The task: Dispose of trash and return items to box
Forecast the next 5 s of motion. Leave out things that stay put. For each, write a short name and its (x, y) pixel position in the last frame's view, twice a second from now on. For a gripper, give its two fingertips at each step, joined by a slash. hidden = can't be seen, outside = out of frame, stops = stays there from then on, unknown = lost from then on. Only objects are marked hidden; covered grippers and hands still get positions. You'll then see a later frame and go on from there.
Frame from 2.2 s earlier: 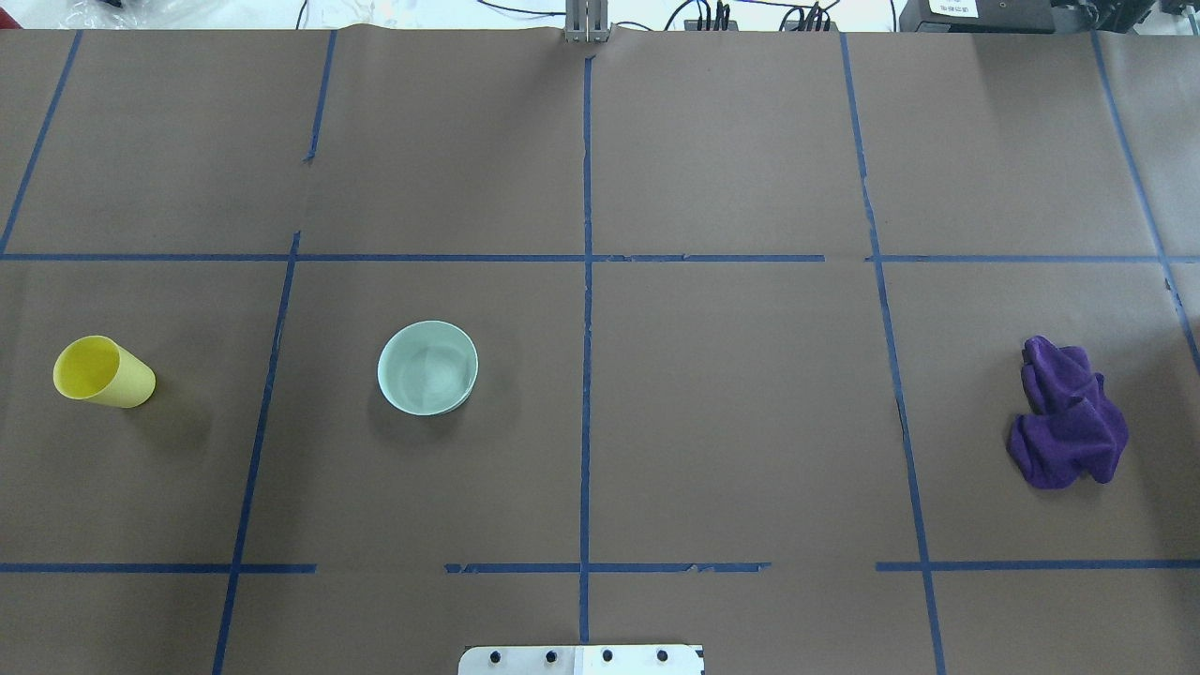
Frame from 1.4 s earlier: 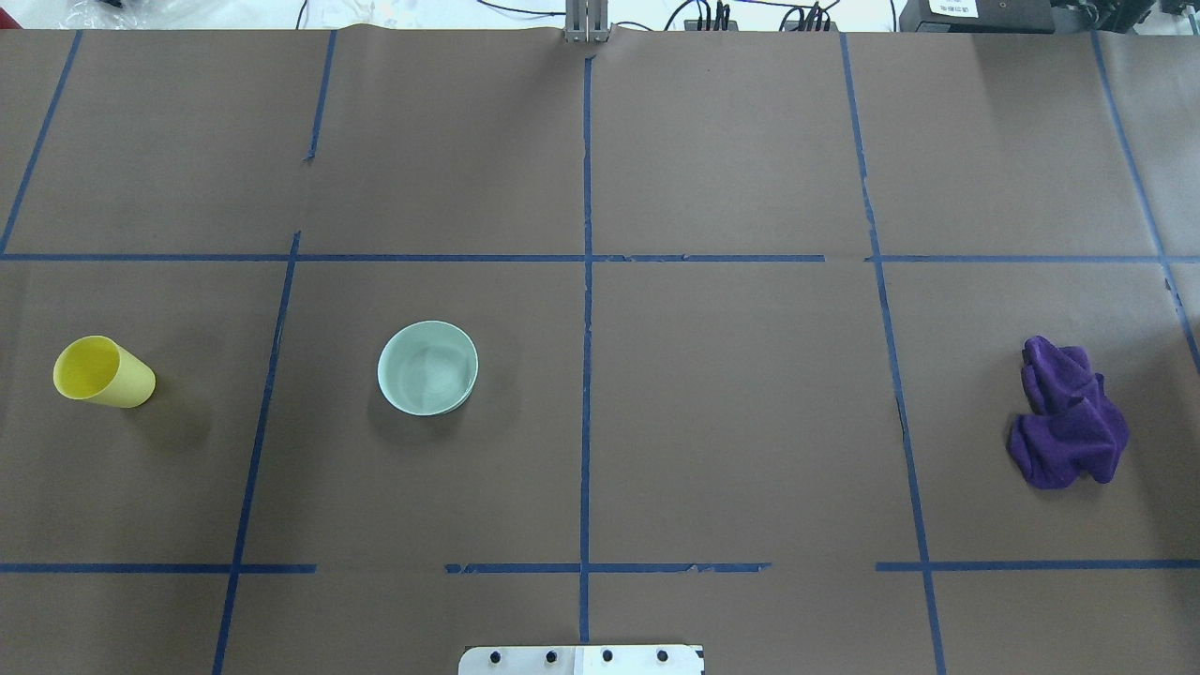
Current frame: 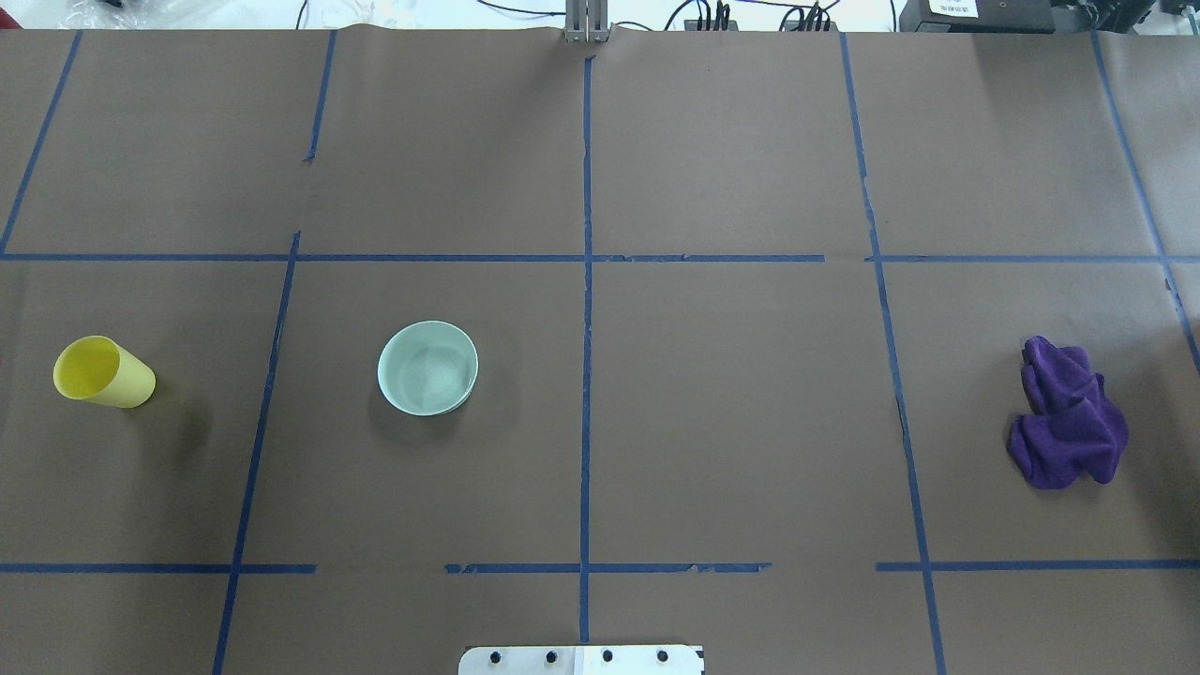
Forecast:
yellow cup: (103, 373) (103, 373) (103, 374) (100, 378) (97, 383) (58, 378) hidden hidden hidden hidden hidden
left gripper: outside outside (47, 353)/(23, 355) (51, 363)/(34, 366) (55, 373)/(44, 376) (58, 379)/(51, 383) outside outside outside outside outside

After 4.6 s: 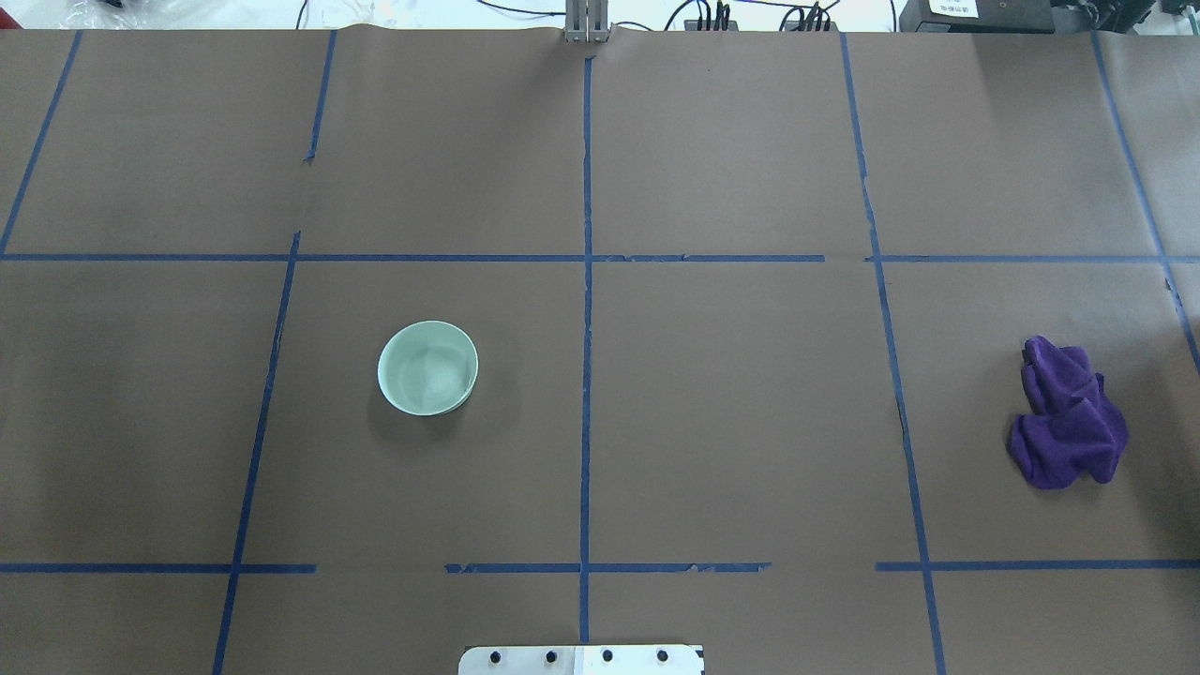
purple cloth: (1069, 416) (1069, 416) (1069, 416) (1069, 416) (1069, 416) (1067, 415) (1065, 414) (1108, 387) (1183, 349) hidden hidden
right gripper: outside outside outside (1168, 285)/(1198, 276) (1073, 374)/(1115, 363) (1059, 401)/(1086, 391) (1054, 422)/(1063, 412) outside outside outside outside

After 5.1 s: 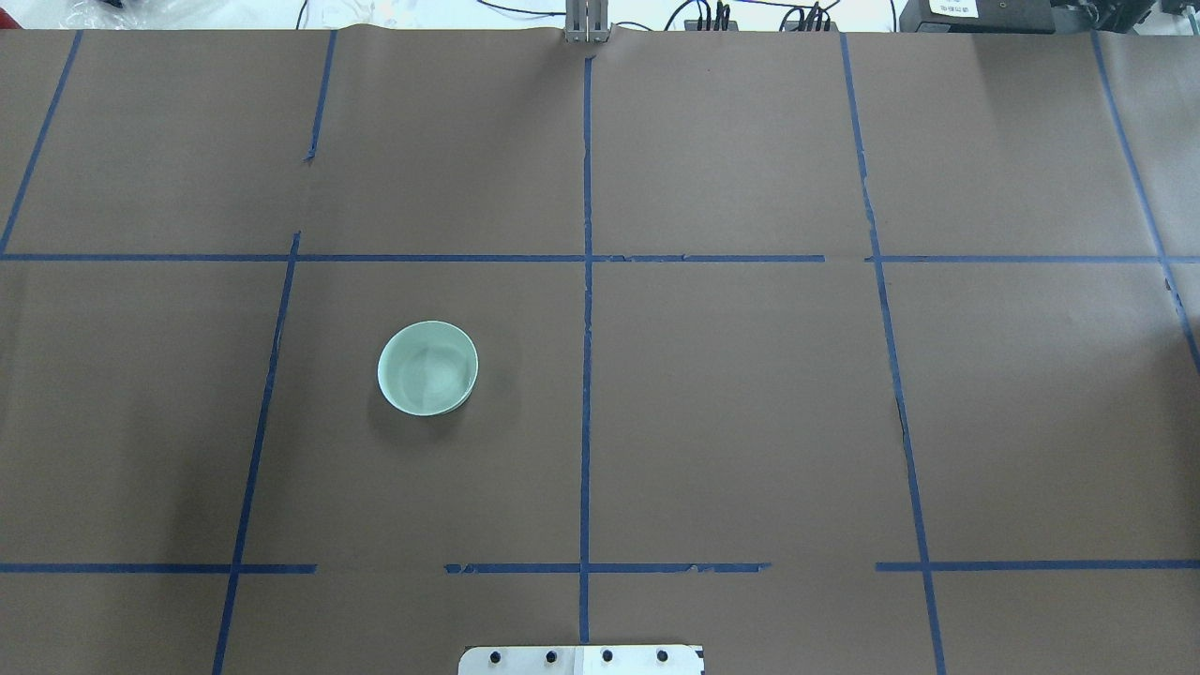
pale green bowl: (428, 367) (428, 367) (428, 367) (428, 367) (428, 367) (428, 370) (429, 373) (395, 340) (220, 266) hidden hidden
left gripper: outside outside (135, 270)/(83, 223) (245, 307)/(199, 277) (383, 357)/(339, 345) (422, 373)/(387, 367) (416, 372)/(397, 370) (376, 333)/(368, 334) (197, 245)/(190, 250) outside outside

